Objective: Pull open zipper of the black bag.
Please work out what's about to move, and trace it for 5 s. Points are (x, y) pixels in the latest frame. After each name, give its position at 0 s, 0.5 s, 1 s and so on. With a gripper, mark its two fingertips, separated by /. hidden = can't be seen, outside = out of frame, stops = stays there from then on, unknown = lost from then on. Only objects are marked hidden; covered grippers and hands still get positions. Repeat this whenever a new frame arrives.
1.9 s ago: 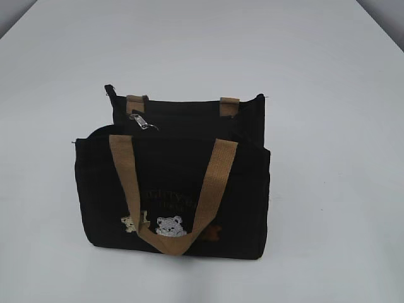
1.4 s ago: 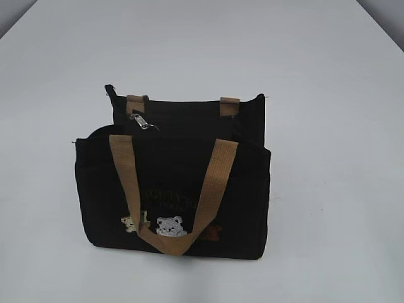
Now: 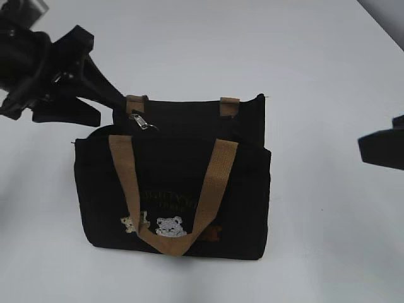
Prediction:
robot's left gripper: (105, 120)/(125, 108) (126, 124)/(135, 119) (124, 117)/(126, 117) (120, 113)/(122, 112) (120, 112)/(122, 112) (123, 112)/(125, 111) (128, 111)/(129, 110) (127, 111)/(128, 111) stops
robot's right gripper: (365, 155)/(393, 137) (302, 75)/(325, 62) (167, 99)/(186, 70) (140, 127)/(152, 107) (146, 133)/(156, 117) (158, 123)/(160, 120) (172, 119)/(173, 116) (168, 122)/(169, 120) (166, 124)/(168, 120) (167, 120)/(168, 118) (167, 129)/(168, 127)

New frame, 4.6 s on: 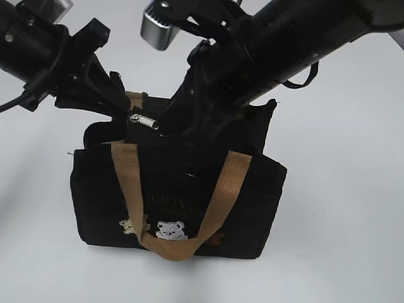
black bag with tan handles: (177, 177) (174, 179) (175, 177) (176, 176) (173, 176) (169, 177) stops
robot's left gripper: (127, 111)/(128, 111) (125, 112)/(126, 111) (125, 110)/(126, 110) (125, 110)/(126, 109) (123, 110)/(125, 109) (39, 104)/(60, 100) outside stops
robot's right gripper: (166, 125)/(168, 120) (168, 129)/(168, 129) (227, 116)/(227, 116) (315, 132)/(315, 132) (328, 135)/(332, 131) (369, 180)/(403, 153) outside outside stops

